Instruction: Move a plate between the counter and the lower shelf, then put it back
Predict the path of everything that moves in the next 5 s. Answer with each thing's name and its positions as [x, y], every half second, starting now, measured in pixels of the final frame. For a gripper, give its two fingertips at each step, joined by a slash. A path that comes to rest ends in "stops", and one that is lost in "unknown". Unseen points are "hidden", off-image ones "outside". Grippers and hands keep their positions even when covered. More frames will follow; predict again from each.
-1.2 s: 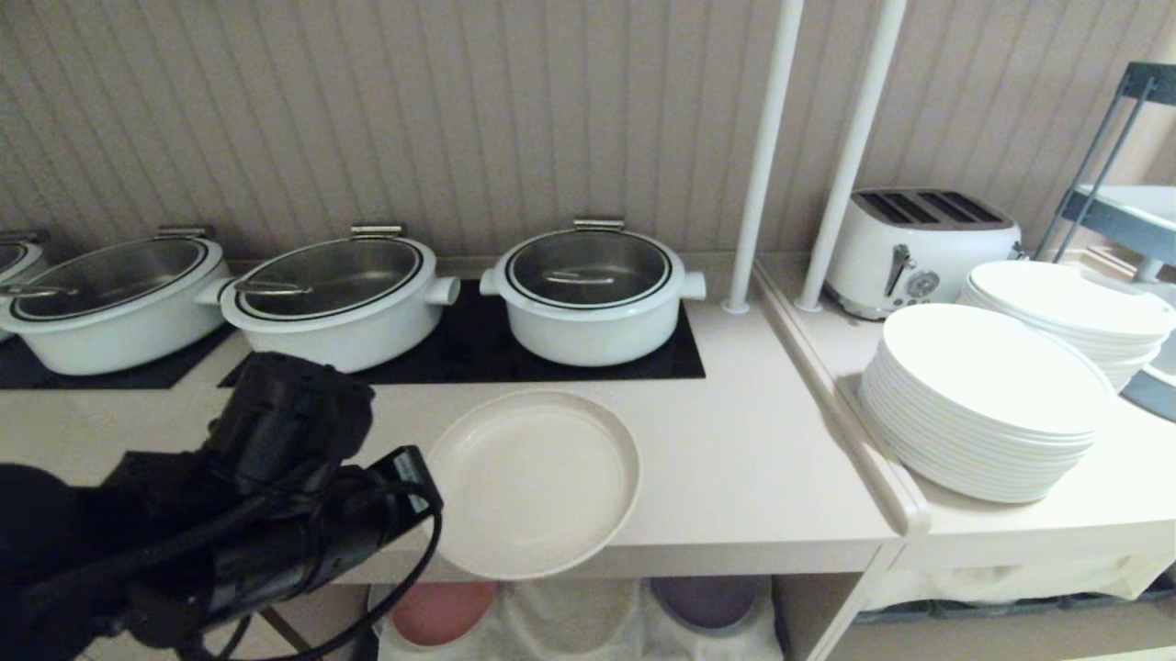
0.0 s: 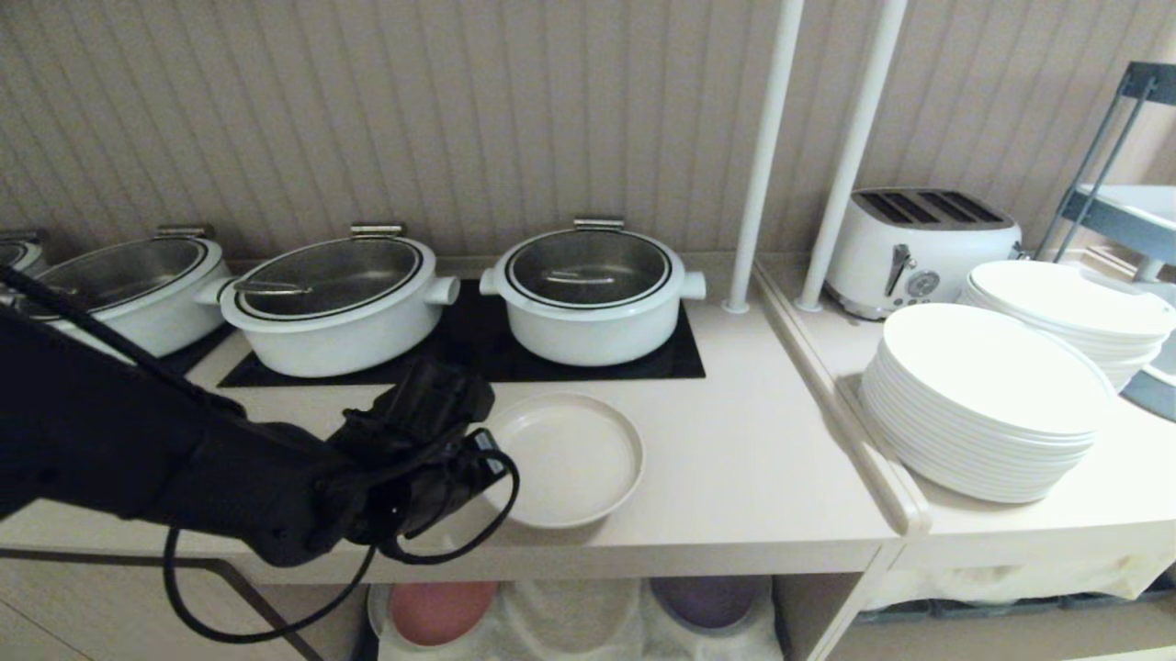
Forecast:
robot's left gripper: [478, 477]/[482, 474] [487, 476]/[491, 473] [493, 477]/[497, 474] [499, 484]/[503, 482] [505, 485]/[509, 482] [506, 485]/[509, 483] [488, 497]/[524, 473] [477, 495]/[534, 457] [468, 489]/[536, 444] [462, 490]/[530, 449] [473, 464]/[476, 462]

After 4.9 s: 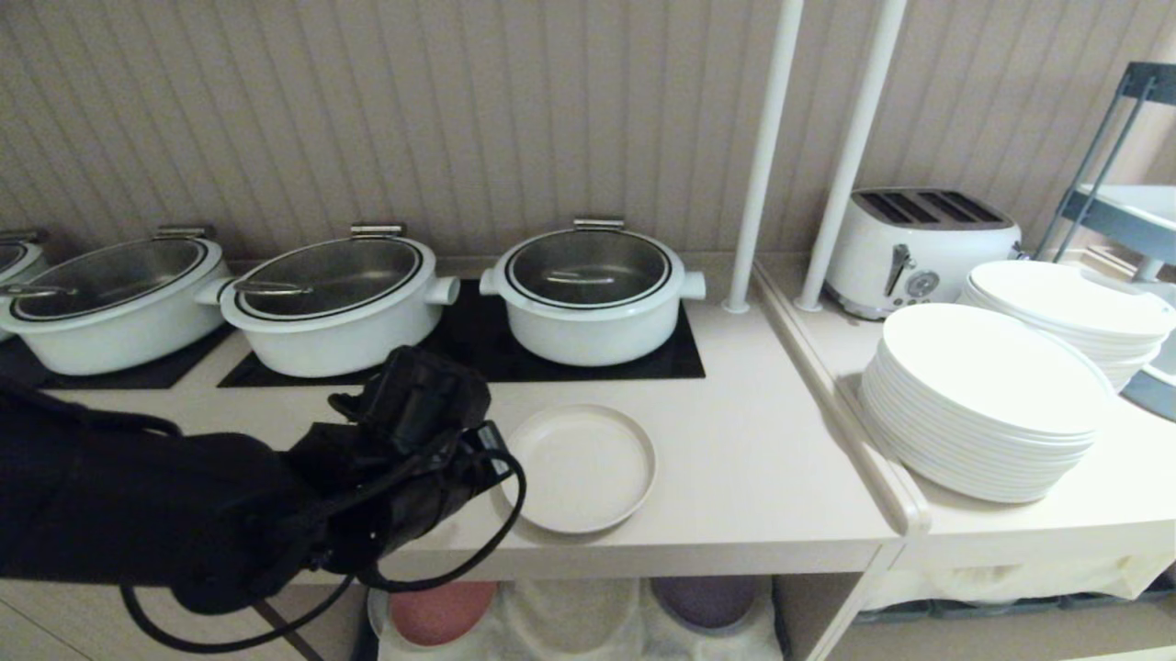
robot's left gripper: [469, 473]/[501, 454] [436, 462]/[439, 461] [367, 462]/[370, 461] [282, 496]/[286, 496] [259, 521]/[262, 522] [211, 596]/[215, 597] outside outside outside stops

